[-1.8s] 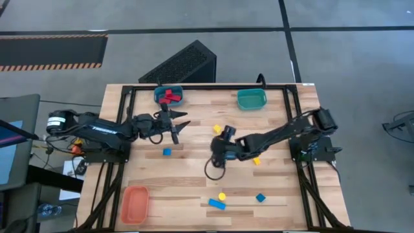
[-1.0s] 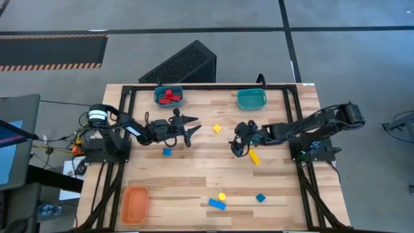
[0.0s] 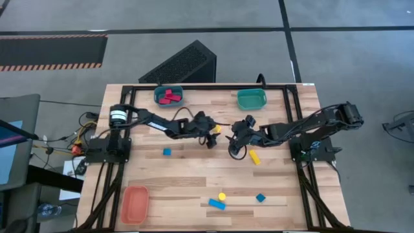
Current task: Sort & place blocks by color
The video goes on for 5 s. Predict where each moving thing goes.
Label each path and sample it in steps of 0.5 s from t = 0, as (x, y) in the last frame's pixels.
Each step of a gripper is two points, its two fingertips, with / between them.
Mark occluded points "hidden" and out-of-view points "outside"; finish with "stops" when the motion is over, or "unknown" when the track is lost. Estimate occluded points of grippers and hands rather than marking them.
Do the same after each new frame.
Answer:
yellow cube: (217, 129) (222, 119) (227, 110) (236, 90) (241, 94) (246, 101) (254, 98) stops
robot's left gripper: (216, 123)/(220, 133) (217, 123)/(219, 128) (225, 112)/(226, 116) (236, 89)/(238, 91) (244, 91)/(247, 94) (239, 94)/(243, 99) (237, 99)/(241, 106) (200, 105)/(205, 113) (182, 130)/(184, 139) (180, 132)/(182, 141) (178, 130)/(181, 137)
robot's right gripper: (225, 137)/(232, 127) (234, 136)/(241, 125) (239, 137)/(248, 128) (252, 132)/(263, 125) (253, 132)/(264, 125) (254, 132)/(265, 125) (261, 138)/(271, 132) (259, 143)/(270, 137) (241, 138)/(250, 132) (245, 147)/(255, 141) (251, 161)/(260, 154)

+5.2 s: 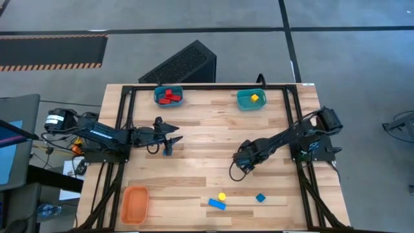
long yellow block: hidden hidden (238, 143) (232, 136) (228, 132) (225, 128) (224, 127) (221, 120) (223, 105) (236, 89) (242, 92)
robot's left gripper: (180, 129)/(183, 136) (183, 128)/(187, 136) (203, 131)/(205, 139) (218, 122)/(220, 129) (220, 123)/(222, 131) (220, 123)/(222, 129) (222, 124)/(223, 128) (218, 121)/(218, 122) (218, 106)/(218, 107) (230, 90)/(231, 91) (241, 92)/(242, 93)
robot's right gripper: (250, 165)/(258, 158) (250, 161)/(252, 159) (238, 145)/(240, 142) (233, 137)/(234, 134) (226, 133)/(228, 130) (226, 130)/(228, 127) (225, 131)/(227, 128) (226, 133)/(230, 128) (249, 128)/(256, 123) (252, 126)/(258, 123) (253, 124)/(259, 120)

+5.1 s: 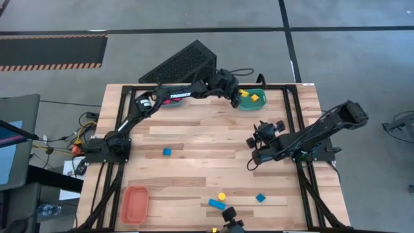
long yellow block: (243, 93) (253, 102) stops
yellow cylinder: (222, 197) (222, 197) (222, 197) (222, 197) (222, 197) (222, 197) (222, 192) (219, 179) (216, 165) (212, 164) (208, 167)
robot's left gripper: (240, 91)/(241, 93) (237, 87)/(239, 91) (210, 120)/(210, 122) (193, 131)/(192, 133) (193, 149)/(193, 152) (193, 149)/(193, 158) (193, 145)/(194, 153) (201, 148)/(201, 159) (205, 147)/(205, 161) (208, 154)/(205, 167) (208, 156)/(204, 170)
robot's right gripper: (253, 124)/(259, 121) (250, 130)/(256, 126) (243, 158)/(247, 152) (228, 186)/(229, 175) (219, 201)/(220, 189) (215, 202)/(216, 191) (218, 198)/(218, 192) (218, 177)/(220, 171) (211, 163)/(214, 158) (208, 161)/(210, 156) (204, 170)/(206, 164)

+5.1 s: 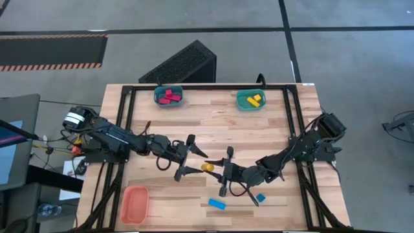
yellow cylinder: (208, 168) (208, 174) (215, 165) (230, 132) (247, 104) (249, 94) (248, 97) (246, 100) (245, 104) stops
robot's left gripper: (208, 157)/(204, 170) (214, 174)/(209, 183) (216, 166)/(215, 170) (231, 129)/(232, 132) (247, 103)/(248, 107) (247, 93)/(250, 97) (249, 97)/(251, 103) (242, 102)/(243, 107) (211, 115)/(211, 120) (201, 147)/(200, 152) (194, 135)/(194, 140)
robot's right gripper: (204, 171)/(205, 164) (206, 181)/(206, 174) (208, 176)/(211, 165) (235, 154)/(241, 147) (256, 134)/(262, 131) (267, 122)/(273, 119) (263, 122)/(267, 121) (253, 132)/(256, 130) (237, 151)/(239, 148) (236, 168)/(237, 164) (234, 161)/(235, 157)

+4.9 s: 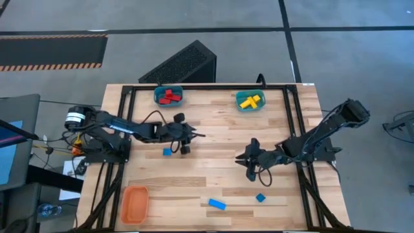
blue cube: (167, 152) hidden hidden hidden hidden hidden hidden hidden (138, 193) stops
robot's left gripper: (197, 130)/(198, 135) (169, 149)/(169, 154) (166, 144)/(165, 154) (166, 148)/(165, 152) (168, 139)/(168, 144) (144, 175)/(144, 180) (135, 193)/(133, 202) (155, 184)/(151, 194) (200, 187)/(197, 195) (217, 200)/(214, 207) (215, 199)/(214, 202)
robot's right gripper: (235, 162)/(235, 158) (229, 160)/(230, 156) (220, 176)/(221, 171) (219, 174)/(220, 169) (220, 175)/(220, 171) (216, 161)/(217, 157) (215, 158)/(216, 154) (215, 160)/(216, 156) (219, 167)/(221, 163) (224, 170)/(226, 167) (227, 175)/(228, 171)

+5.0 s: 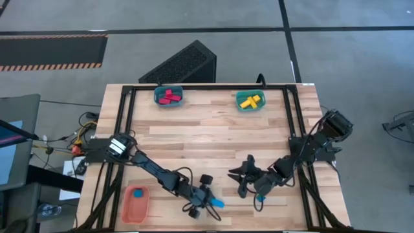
long blue block: (216, 203) (188, 193) (162, 195) (137, 198) (138, 196) (138, 194) stops
robot's left gripper: (215, 199)/(214, 202) (187, 190)/(186, 194) (138, 205)/(136, 211) (134, 194)/(134, 202) (152, 179)/(152, 189) (168, 162)/(170, 171) (198, 166)/(199, 176) (208, 166)/(209, 175) (209, 148)/(212, 157) (209, 144)/(212, 152) (209, 145)/(212, 152)
robot's right gripper: (227, 175)/(228, 171) (227, 174)/(228, 170) (224, 166)/(225, 163) (224, 169)/(225, 165) (232, 174)/(234, 170) (260, 173)/(262, 170) (271, 197)/(274, 193) (276, 202)/(278, 197) (266, 205)/(266, 200) (263, 201)/(263, 197) (261, 181)/(264, 177)

